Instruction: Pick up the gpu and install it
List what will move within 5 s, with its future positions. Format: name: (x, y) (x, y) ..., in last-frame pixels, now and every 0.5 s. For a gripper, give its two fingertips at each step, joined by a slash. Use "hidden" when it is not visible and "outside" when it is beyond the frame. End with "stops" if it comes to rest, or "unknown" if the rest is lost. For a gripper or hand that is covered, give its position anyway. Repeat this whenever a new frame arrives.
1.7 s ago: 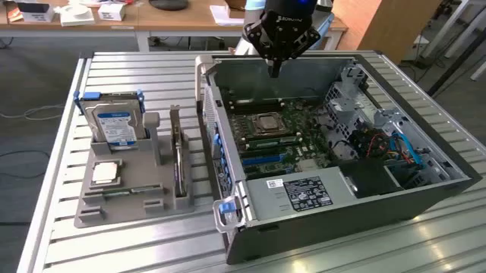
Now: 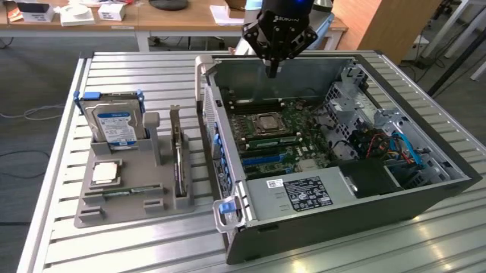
black two-finger gripper: (269, 77)/(273, 77) (264, 77)/(268, 78) (259, 78)/(263, 78) (254, 79)/(258, 79) (244, 79)/(249, 80) (233, 80)/(238, 81) (222, 81)/(227, 81) (209, 83)/(213, 83) (198, 84)/(203, 84) (189, 85)/(194, 85) (181, 86)/(186, 86)

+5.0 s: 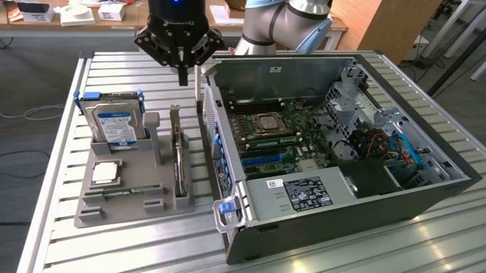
black two-finger gripper: (181, 86)/(186, 86) (180, 88)/(185, 88) (179, 90)/(184, 90) (177, 92)/(183, 92) (177, 97)/(183, 97) (178, 102)/(183, 102) (178, 106)/(184, 106) (178, 110)/(184, 110) stops

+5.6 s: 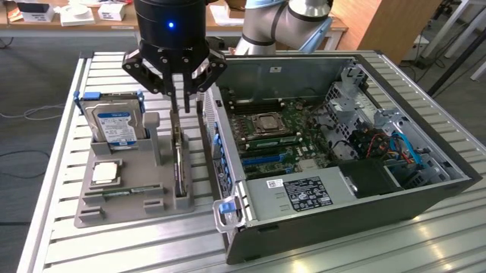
black two-finger gripper: (175, 112)/(188, 112) (172, 113)/(190, 112) (171, 113)/(191, 112) (171, 113)/(191, 112) (171, 113)/(191, 112) (171, 116)/(191, 115) (172, 120)/(191, 119) (172, 124)/(191, 123) (172, 127)/(191, 127) (172, 131)/(191, 130) (172, 135)/(191, 134)

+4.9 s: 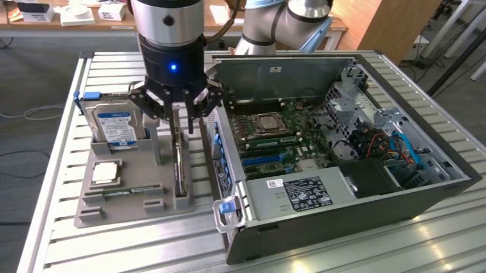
black two-finger gripper: (172, 134)/(191, 133) (172, 137)/(191, 136) (172, 139)/(191, 138) (171, 141)/(190, 140) (170, 142)/(188, 141) (170, 143)/(188, 142) (170, 145)/(188, 145) (171, 149)/(188, 148) (171, 151)/(189, 151) stops

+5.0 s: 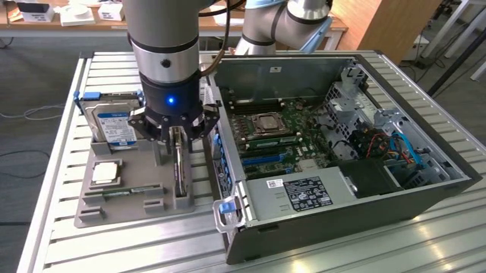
black two-finger gripper: (169, 153)/(191, 152) (170, 155)/(191, 154) (170, 157)/(191, 156) (171, 160)/(191, 159) (170, 161)/(190, 160) (169, 161)/(190, 160) stops

